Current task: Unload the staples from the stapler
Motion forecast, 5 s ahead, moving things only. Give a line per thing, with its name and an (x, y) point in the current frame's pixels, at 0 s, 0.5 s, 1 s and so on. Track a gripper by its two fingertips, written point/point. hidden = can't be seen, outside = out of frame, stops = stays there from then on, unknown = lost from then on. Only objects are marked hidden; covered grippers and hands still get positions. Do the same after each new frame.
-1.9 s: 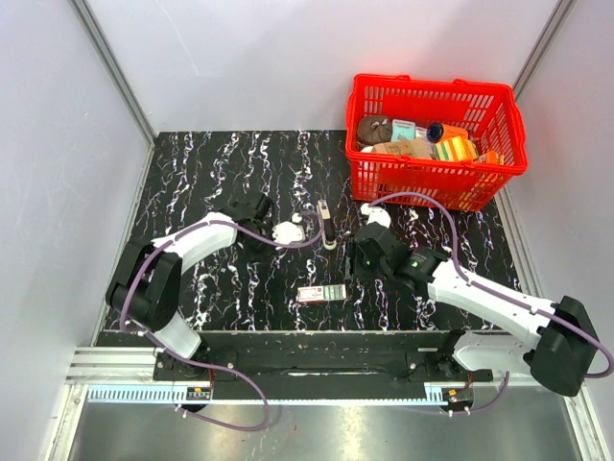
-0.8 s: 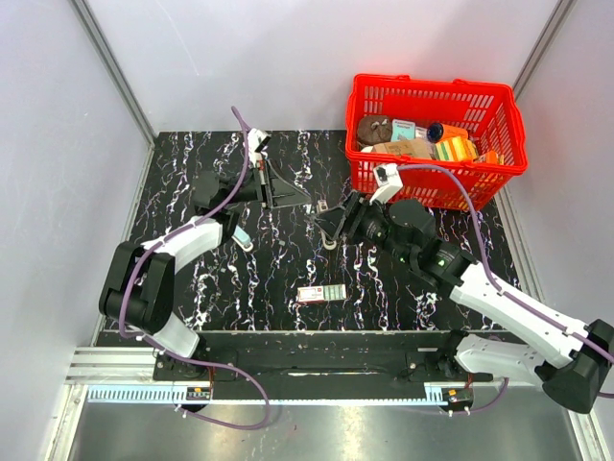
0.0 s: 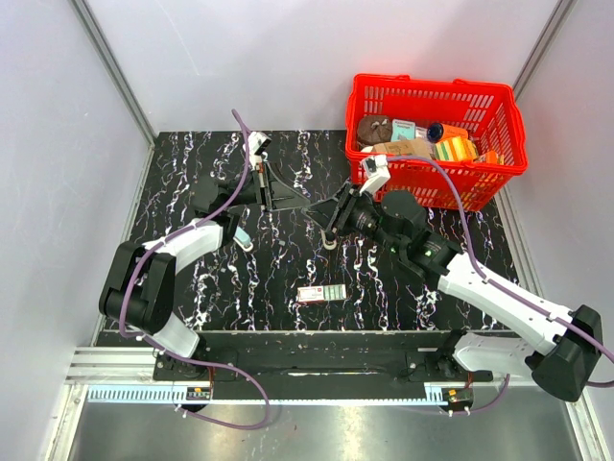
silver staple strip: (310, 205) (308, 205) (315, 235) (329, 284) hidden hidden hidden hidden hidden (330, 292) (330, 292)
left gripper: (310, 205)/(310, 202) (308, 205)/(308, 201) (299, 200)/(299, 195) (300, 254)/(303, 250) (289, 263)/(294, 258) (286, 265)/(292, 260) (286, 265)/(292, 260) (286, 265)/(292, 261) (286, 266)/(292, 261) (286, 266)/(292, 261) (282, 257)/(288, 250)
right gripper: (308, 212)/(308, 206) (307, 209)/(308, 206) (316, 236)/(316, 233) (329, 285)/(331, 282) (328, 292)/(331, 291) (327, 293)/(331, 292) (326, 293)/(331, 292) (325, 294)/(332, 293) (323, 291)/(332, 290) (322, 284)/(330, 283) (329, 273)/(336, 271)

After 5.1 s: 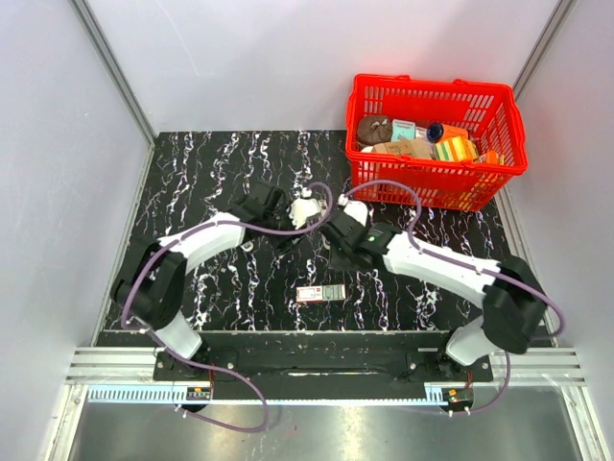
left gripper: (281, 254)/(287, 246) (267, 249)/(273, 233) (268, 247)/(272, 231) (272, 246)/(276, 232) (274, 245)/(277, 232) (275, 244)/(278, 233) (276, 244)/(279, 234) (279, 242)/(281, 235) (280, 232)/(281, 227) (278, 216)/(281, 211) (278, 210)/(282, 205)
right gripper: (332, 270)/(339, 268) (347, 261)/(352, 258) (347, 261)/(352, 258) (349, 261)/(354, 258) stops

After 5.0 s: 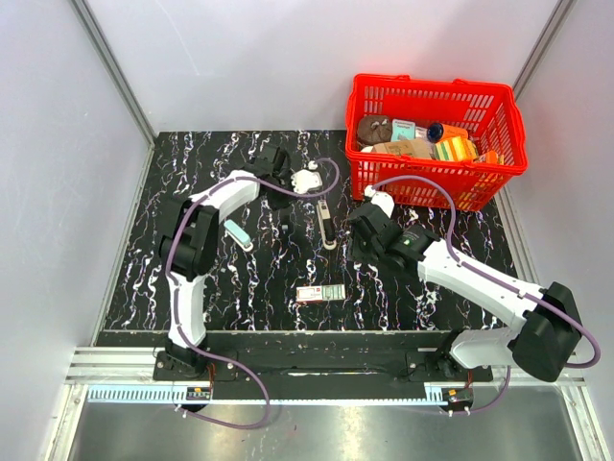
silver staple strip: (285, 227) (285, 227) hidden hidden hidden hidden hidden hidden hidden hidden (318, 202)
left gripper: (278, 209)/(282, 205) (279, 227)/(283, 220) (279, 244)/(284, 238) (278, 248)/(285, 241) (277, 243)/(287, 237) (278, 244)/(288, 238) (279, 246)/(286, 241) (280, 246)/(285, 242) (283, 242)/(285, 241) (299, 221)/(302, 219) (317, 203)/(317, 200)
right gripper: (353, 260)/(358, 257) (354, 261)/(359, 258) (356, 263)/(361, 260) (358, 264)/(362, 261) (359, 265)/(364, 262) (359, 265)/(364, 262) (359, 265)/(364, 262) (359, 265)/(364, 262) (358, 264)/(363, 261) (351, 254)/(354, 248) (329, 226)/(328, 219)

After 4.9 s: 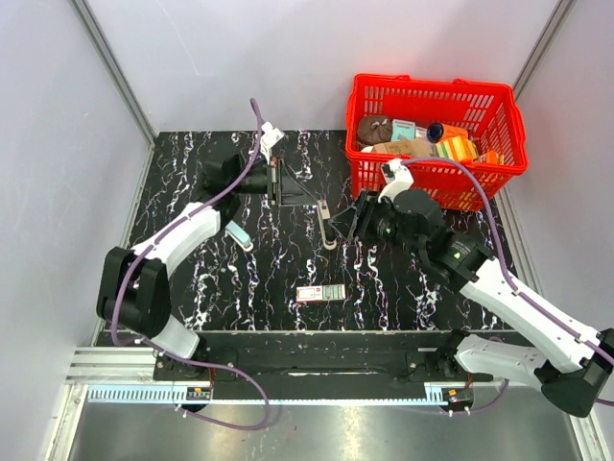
silver staple strip: (318, 203) (319, 199) (316, 200) (314, 199) (314, 199) (314, 199) (314, 199) (316, 213) (322, 250) (332, 286) hidden
left gripper: (317, 204)/(317, 201) (318, 200)/(318, 197) (316, 201)/(316, 198) (314, 200)/(314, 197) (314, 200)/(314, 197) (314, 200)/(314, 197) (314, 200)/(314, 196) (311, 199)/(314, 194) (304, 202)/(314, 196) (305, 225)/(312, 221) (298, 241)/(304, 237)
right gripper: (330, 228)/(329, 221) (321, 215)/(320, 208) (315, 208)/(315, 202) (313, 206)/(313, 200) (312, 205)/(312, 199) (310, 206)/(311, 201) (312, 205)/(312, 201) (315, 216)/(316, 213) (323, 250)/(323, 248) (332, 288)/(334, 285) (331, 293)/(334, 292)

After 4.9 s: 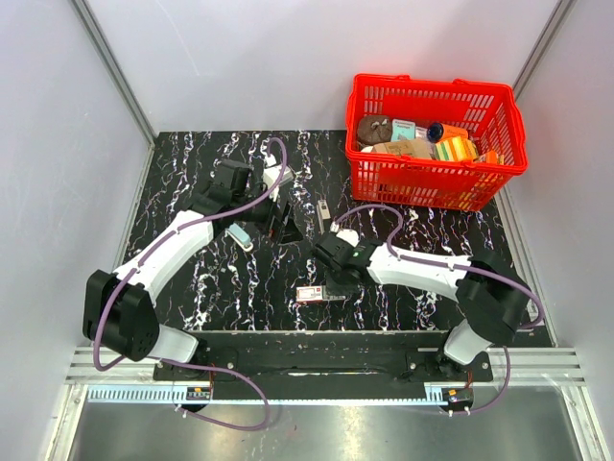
left gripper: (298, 241)/(304, 236) (297, 244)/(303, 239) (297, 245)/(304, 240) (297, 245)/(304, 240) (294, 262)/(301, 257) (283, 294)/(292, 287) (286, 299)/(296, 290) stops
right gripper: (331, 293)/(334, 292) (331, 293)/(335, 292) (330, 293)/(336, 292) (329, 292)/(336, 291) (345, 279)/(350, 276) (352, 292)/(353, 289) (345, 290)/(346, 287) (344, 292)/(345, 288) (339, 294)/(340, 290) (334, 296)/(335, 292) (330, 297)/(331, 293)

